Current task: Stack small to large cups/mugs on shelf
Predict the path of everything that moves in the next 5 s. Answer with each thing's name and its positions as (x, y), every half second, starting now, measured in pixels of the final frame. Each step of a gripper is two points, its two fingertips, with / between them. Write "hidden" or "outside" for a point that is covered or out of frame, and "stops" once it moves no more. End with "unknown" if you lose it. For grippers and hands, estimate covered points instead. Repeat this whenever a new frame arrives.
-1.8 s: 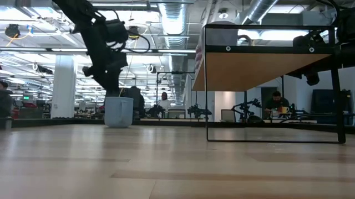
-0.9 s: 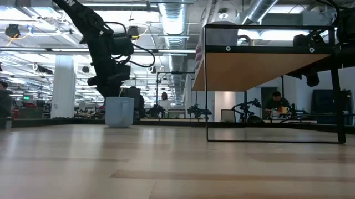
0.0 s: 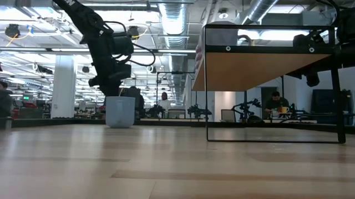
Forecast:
light blue mug: (120, 112) (120, 112) (120, 112) (132, 94) (150, 66) (172, 29) (192, 3) (204, 2) (199, 7) (200, 12) (213, 20)
robot's left gripper: (116, 104)/(116, 104) (116, 104)/(116, 104) (116, 104)/(116, 104) (123, 98)/(123, 98) (140, 61)/(140, 61) (155, 13)/(155, 13) (170, 2)/(170, 2) (185, 6)/(185, 6) (177, 9)/(177, 9) (174, 13)/(174, 13) (185, 23)/(185, 23)

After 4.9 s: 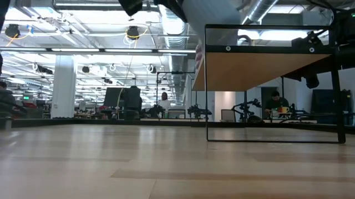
light blue mug: (212, 20) (215, 22) (221, 23) (224, 24) (224, 24) (225, 24) (226, 24) (227, 24) (228, 24) (227, 24) (230, 24)
robot's left gripper: (185, 22)/(185, 22) (190, 28)/(190, 28) (197, 26)/(198, 25) (196, 27)/(198, 26) (195, 27)/(198, 25) (195, 27)/(199, 24) (193, 29)/(202, 22) (195, 27)/(205, 20) (199, 25)/(208, 18) (199, 20)/(209, 14) (204, 18)/(213, 11)

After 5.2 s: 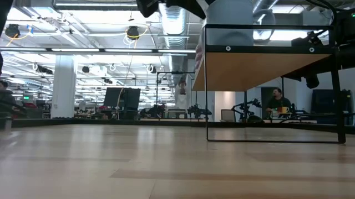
robot's left gripper: (204, 18)/(213, 10) (205, 16)/(214, 9) (206, 12)/(216, 4) (212, 4)/outside (210, 7)/outside (207, 9)/(217, 2) (213, 2)/outside (212, 3)/outside outside outside outside
robot's right gripper: (273, 71)/(274, 72) (273, 71)/(274, 72) (273, 71)/(274, 72) (273, 71)/(274, 72) (273, 71)/(274, 72) (273, 71)/(274, 72) (273, 71)/(274, 72) (273, 71)/(274, 72) (273, 71)/(274, 72) (273, 71)/(274, 72) (271, 54)/(272, 56)

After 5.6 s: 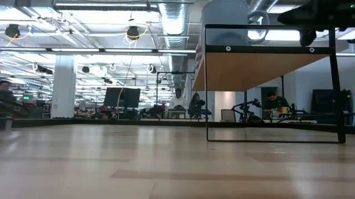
robot's left gripper: outside (113, 21)/(113, 21) (123, 37)/(123, 37) (110, 45)/(110, 45) (100, 56)/(100, 56) (94, 71)/(94, 71) (95, 73)/(95, 73) (97, 71)/(97, 71) (96, 73)/(96, 73) (97, 79)/(97, 79) (96, 82)/(96, 82)
robot's right gripper: (281, 19)/(279, 22) (285, 12)/(283, 15) (289, 19)/(287, 22) (284, 31)/(283, 34) (277, 40)/(277, 42) (274, 48)/(274, 50) (274, 51)/(274, 53) (274, 52)/(274, 54) (273, 58)/(274, 59) stops

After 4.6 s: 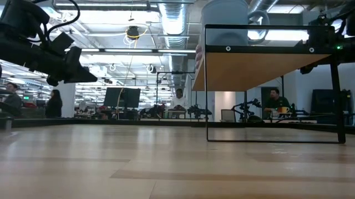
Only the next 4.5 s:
robot's left gripper: (97, 80)/(97, 80) (96, 82)/(96, 82) (96, 82)/(96, 82) (96, 82)/(96, 82) (95, 64)/(95, 64) (94, 59)/(94, 59) stops

